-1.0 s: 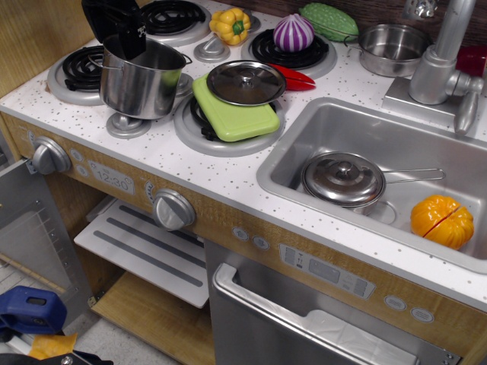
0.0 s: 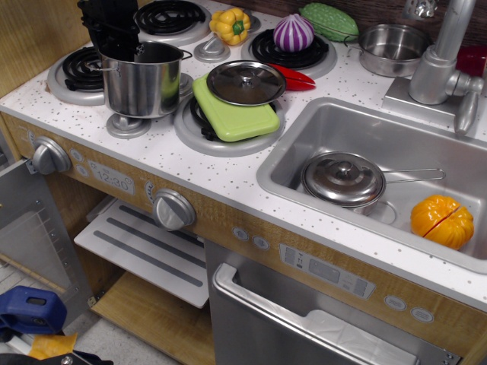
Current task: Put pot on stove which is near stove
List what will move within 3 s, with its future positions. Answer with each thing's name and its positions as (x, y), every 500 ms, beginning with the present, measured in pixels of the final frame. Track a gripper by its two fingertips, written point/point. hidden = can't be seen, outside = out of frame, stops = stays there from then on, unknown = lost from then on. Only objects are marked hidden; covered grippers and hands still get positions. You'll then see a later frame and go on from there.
steel pot with two handles: (142, 78) (137, 75) (113, 52) (98, 41) (98, 46) (91, 45) (79, 44)
black robot gripper: (130, 65)/(109, 57) (122, 58)/(110, 51) (103, 33)/(97, 27) (90, 20)/(86, 13) (94, 26)/(90, 19) (88, 21)/(84, 15) (78, 15)/(75, 9)

